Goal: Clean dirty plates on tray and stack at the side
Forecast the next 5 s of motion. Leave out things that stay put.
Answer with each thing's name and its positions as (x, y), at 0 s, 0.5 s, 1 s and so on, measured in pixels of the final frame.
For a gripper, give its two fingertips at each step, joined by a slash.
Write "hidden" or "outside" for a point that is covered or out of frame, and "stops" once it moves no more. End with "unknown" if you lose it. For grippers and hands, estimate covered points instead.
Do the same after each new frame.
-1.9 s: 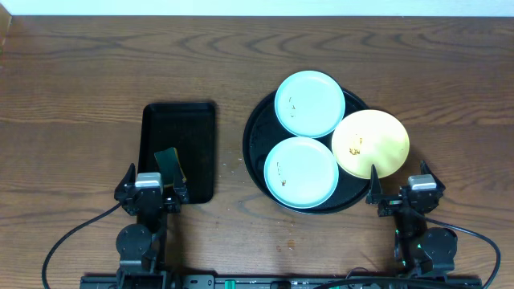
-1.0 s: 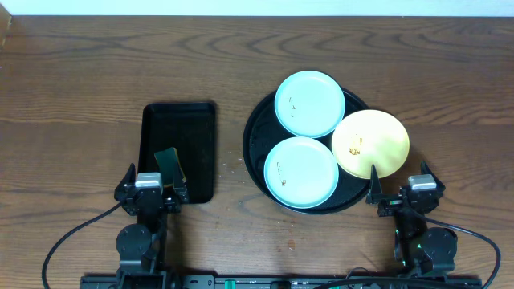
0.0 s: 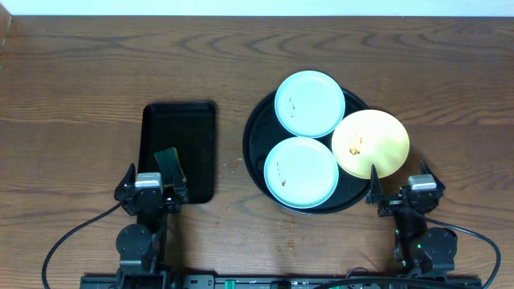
robot's left gripper: (134, 166)/(174, 164) (134, 166)/(174, 164) (134, 165)/(174, 164) (133, 161)/(175, 160) (153, 137)/(197, 151) (132, 190)/(171, 176) (123, 192)/(161, 174) (126, 196)/(163, 179) (121, 196)/(158, 178) (124, 183)/(160, 166) (143, 166)/(175, 153)
robot's right gripper: (373, 166)/(418, 162) (373, 166)/(418, 162) (372, 166)/(417, 162) (382, 158)/(430, 156) (359, 152)/(393, 151) (345, 177)/(356, 177) (333, 170)/(345, 172) (333, 172)/(343, 174) (331, 174)/(339, 175) (333, 173)/(334, 174) (331, 171)/(334, 171)

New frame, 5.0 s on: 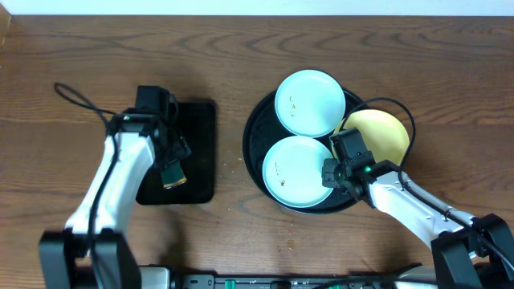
green and yellow sponge: (170, 169) (172, 169) (172, 169) (172, 169) (172, 168) (172, 168) (173, 170) (174, 171) (178, 170) stops
robot's left gripper: (143, 166)/(175, 153) (161, 180)/(185, 172) (172, 178)/(177, 177) (163, 176)/(187, 168) (157, 157)/(181, 150) (166, 155)/(173, 154) (157, 171)/(179, 165) (161, 175)/(186, 167) (169, 167)/(190, 161) (169, 169)/(191, 163) (167, 178)/(193, 171)

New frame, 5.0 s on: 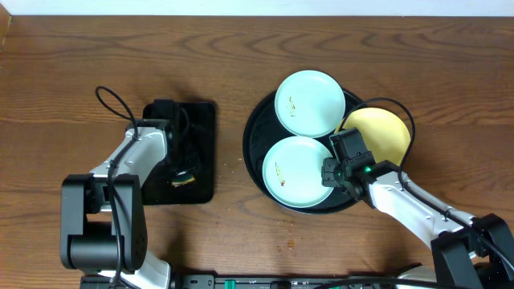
green and yellow sponge: (181, 169) (180, 170) (180, 169) (176, 164) (171, 151) (175, 158) (178, 158) (171, 144) stops
robot's left gripper: (167, 178)/(193, 171) (166, 181)/(191, 175) (167, 162)/(190, 156) (174, 167)/(176, 167) (165, 139)/(168, 138) (161, 163)/(186, 158) (170, 155)/(183, 152) (165, 137)/(167, 137) (160, 132)/(162, 131) (161, 131)/(163, 131) (166, 133)/(167, 132)

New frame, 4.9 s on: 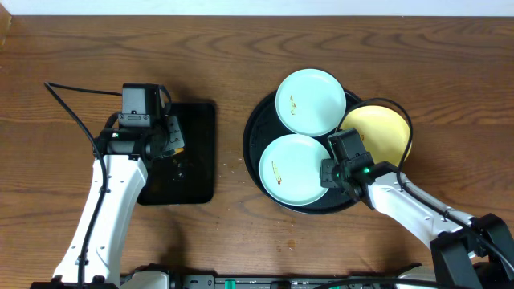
green and yellow sponge: (169, 141) (171, 144) (188, 144) (236, 143) (269, 146) (276, 152) (275, 154) (275, 157) (274, 160) (276, 161) (278, 163)
robot's left gripper: (164, 132)/(166, 132) (166, 133)/(168, 132) (182, 134)/(184, 134) (245, 147)/(247, 148) (274, 140)/(276, 141) (275, 148)/(277, 149) (278, 145)/(279, 146) (277, 148)/(278, 149) (275, 153)/(276, 154) (275, 155)/(276, 157) (277, 160)/(278, 161)

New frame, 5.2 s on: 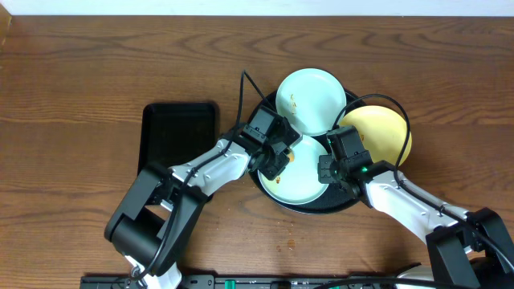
green and yellow sponge: (279, 164) (284, 169) (286, 175) (285, 170) (243, 119) (181, 157) (177, 161) stops
light blue plate: (294, 169) (294, 169) (294, 169) (294, 169) (294, 169) (298, 167) (324, 138) (322, 134) (320, 130) (318, 125) (432, 94)
robot's left gripper: (279, 162)/(280, 164) (287, 171)/(288, 172) (289, 177)/(290, 178) (289, 167)/(290, 167) (242, 119)/(243, 119) (179, 150)/(181, 149) (174, 154)/(176, 153) stops
robot's right gripper: (328, 163)/(328, 163) (328, 163)/(328, 163) (328, 163)/(328, 163) (328, 163)/(328, 163) (324, 165)/(331, 165) (333, 157)/(333, 157) (358, 126)/(358, 126) (334, 124)/(334, 124) (328, 124)/(328, 124) (355, 107)/(355, 107) (493, 103)/(493, 103)

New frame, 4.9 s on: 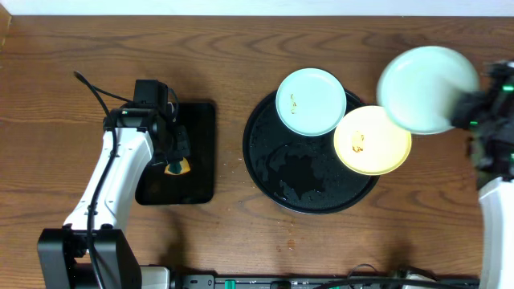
light blue plate: (428, 90) (449, 112) (443, 120) stops
yellow plate: (373, 140) (373, 140) (373, 140) (373, 140) (373, 140) (369, 144) (352, 153) (316, 169) stops
robot's right gripper: (475, 96)/(475, 96) (489, 120)/(489, 120) (459, 121)/(482, 133) (415, 116)/(434, 120) (404, 139)/(418, 141) (405, 145)/(405, 145) (388, 156)/(388, 156) (350, 169)/(350, 169) (341, 166)/(357, 167) (343, 155)/(353, 154) (345, 154)/(345, 154)

